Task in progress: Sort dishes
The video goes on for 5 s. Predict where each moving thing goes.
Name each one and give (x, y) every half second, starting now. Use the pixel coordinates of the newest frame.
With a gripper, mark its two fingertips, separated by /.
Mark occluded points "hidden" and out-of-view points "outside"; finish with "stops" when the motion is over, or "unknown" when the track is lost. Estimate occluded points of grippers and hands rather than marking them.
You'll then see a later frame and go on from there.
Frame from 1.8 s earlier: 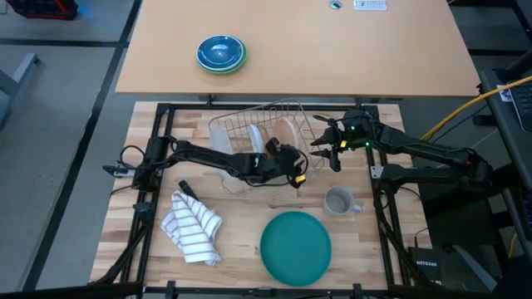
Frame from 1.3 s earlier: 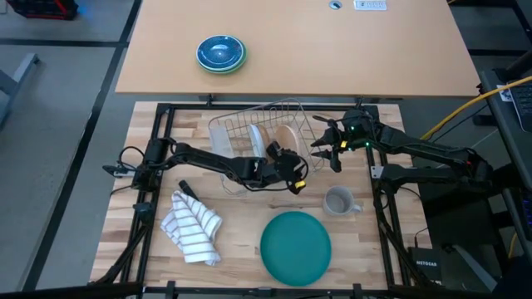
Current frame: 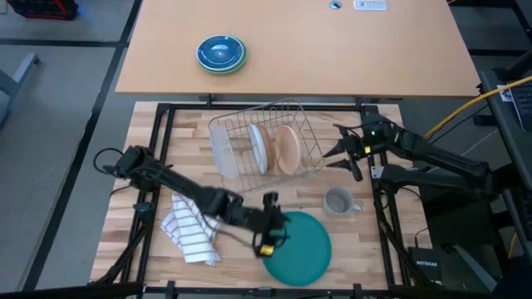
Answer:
large teal plate: (296, 248) (296, 248) (296, 248) (289, 236) (293, 238) (310, 232) (325, 210) (316, 170) (307, 131) (303, 125) (301, 128)
robot's left gripper: (291, 221)/(290, 236) (276, 261)/(270, 274) (273, 262)/(267, 272) (273, 262)/(273, 263) (286, 272)/(286, 272) (302, 268)/(302, 268) (321, 228)/(321, 228) (322, 159)/(322, 159) (314, 130)/(314, 130) (310, 125)/(310, 125) (310, 125)/(310, 125)
robot's right gripper: (325, 165)/(323, 157) (331, 181)/(328, 172) (329, 189)/(326, 180) (327, 193)/(324, 183) (326, 188)/(321, 177) (366, 174)/(362, 161) (392, 170)/(389, 157) (381, 172)/(378, 159) (371, 167)/(369, 155) stops

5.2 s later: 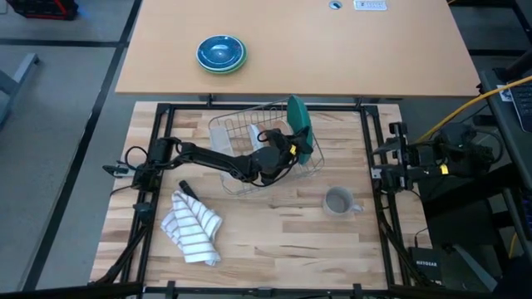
robot's left gripper: (308, 126)/(308, 126) (308, 132)/(309, 132) (308, 137)/(312, 138) (311, 134)/(316, 137) (315, 145)/(320, 149) (313, 152)/(317, 157) (295, 158)/(299, 165) (234, 147)/(239, 154) (209, 155)/(215, 160) (253, 177)/(256, 183) (226, 142)/(228, 150)
robot's right gripper: (370, 167)/(369, 155) (369, 169)/(367, 158) (369, 169)/(367, 158) (369, 169)/(367, 158) (369, 170)/(367, 158) (369, 170)/(367, 158) (361, 161)/(360, 149) (347, 170)/(345, 159) (340, 174)/(339, 164) stops

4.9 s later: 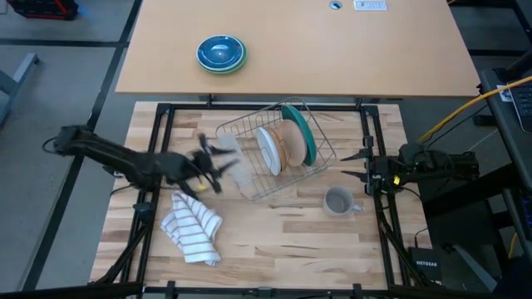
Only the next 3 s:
robot's left gripper: (239, 152)/(241, 160) (203, 146)/(204, 153) (200, 151)/(202, 157) (204, 156)/(205, 162) stops

